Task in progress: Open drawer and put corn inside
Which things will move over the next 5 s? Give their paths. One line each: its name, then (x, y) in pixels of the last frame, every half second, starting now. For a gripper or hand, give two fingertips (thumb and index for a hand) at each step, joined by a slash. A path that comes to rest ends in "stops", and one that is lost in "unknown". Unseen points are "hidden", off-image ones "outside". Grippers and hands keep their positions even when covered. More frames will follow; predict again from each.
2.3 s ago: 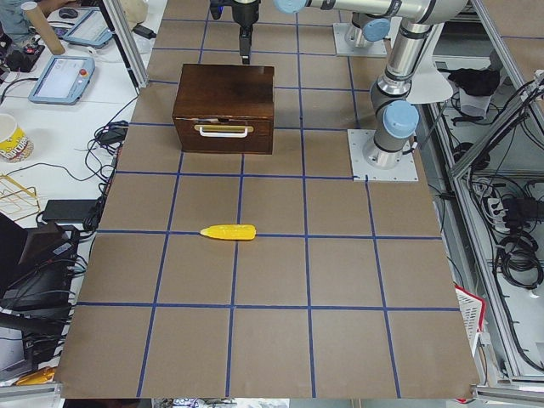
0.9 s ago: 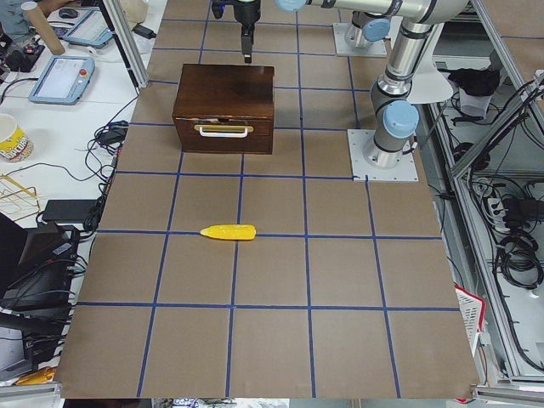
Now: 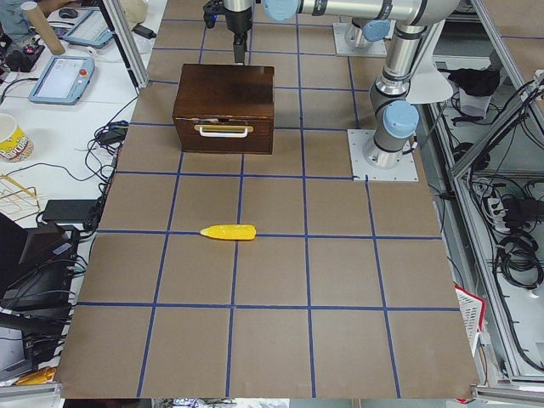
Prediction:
robot's left gripper: (242, 71)/(244, 54) (225, 104)/(229, 85) (218, 139)/(223, 118) (217, 153)/(221, 132) (218, 153)/(221, 131) (220, 153)/(223, 131) (221, 153)/(223, 131) (223, 153)/(225, 131) stops

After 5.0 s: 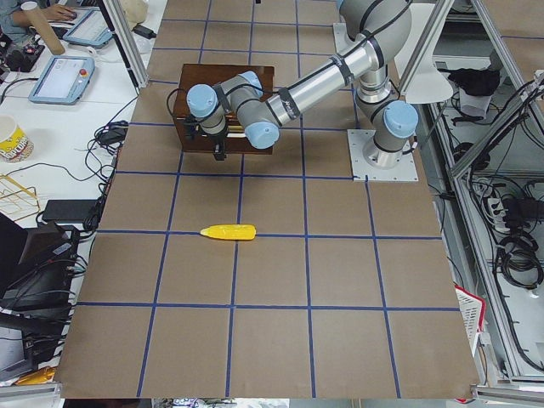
wooden drawer with white handle: (224, 126) (224, 128) (223, 132) (223, 135) (223, 138) stops
robot's left gripper: (224, 158)/(225, 135) (221, 163)/(223, 140) (221, 169)/(222, 146) (222, 174)/(222, 151) (221, 180)/(221, 156) (221, 185)/(221, 161) (219, 184)/(219, 160) (221, 189)/(221, 165) (223, 216)/(226, 192) (229, 235)/(232, 211) (231, 240)/(234, 217)

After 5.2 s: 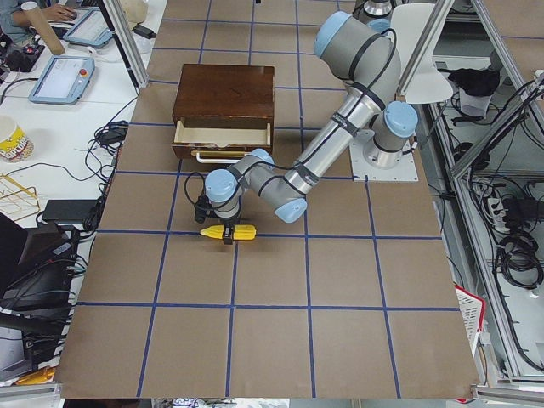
yellow corn cob: (230, 232) (230, 231) (225, 212) (219, 183) (213, 154) (211, 132) (213, 126) (216, 128) (219, 131) (222, 134) (225, 138)
human hand: (68, 8)/(76, 14) (68, 8)/(76, 14) (67, 7)/(76, 11) (67, 5)/(74, 8) (66, 2)/(73, 5) (65, 2)/(72, 3) outside outside outside outside outside
robot's left gripper: (231, 241)/(234, 218) (232, 237)/(233, 226) (231, 235)/(232, 228) (225, 212)/(226, 205) (214, 166)/(216, 160) (211, 134)/(214, 128) (214, 130)/(216, 124) (220, 133)/(222, 127) (222, 136)/(223, 131) (220, 138)/(224, 123) (222, 127)/(226, 110)

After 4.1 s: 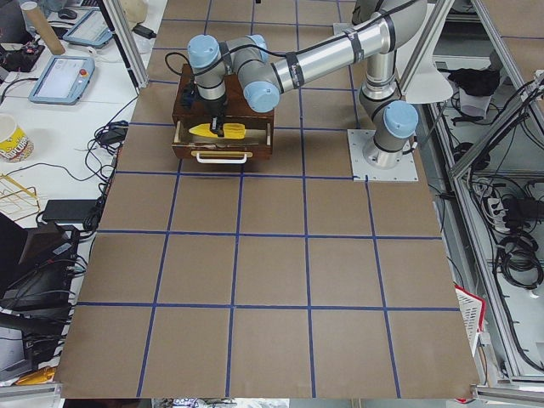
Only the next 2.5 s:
yellow corn cob: (219, 131) (222, 135) (225, 138) (228, 142) stops
robot's left gripper: (222, 137)/(223, 131) (220, 138)/(224, 121) (223, 123)/(227, 106) (232, 89)/(235, 72) (249, 68)/(252, 52) (252, 65)/(255, 49)

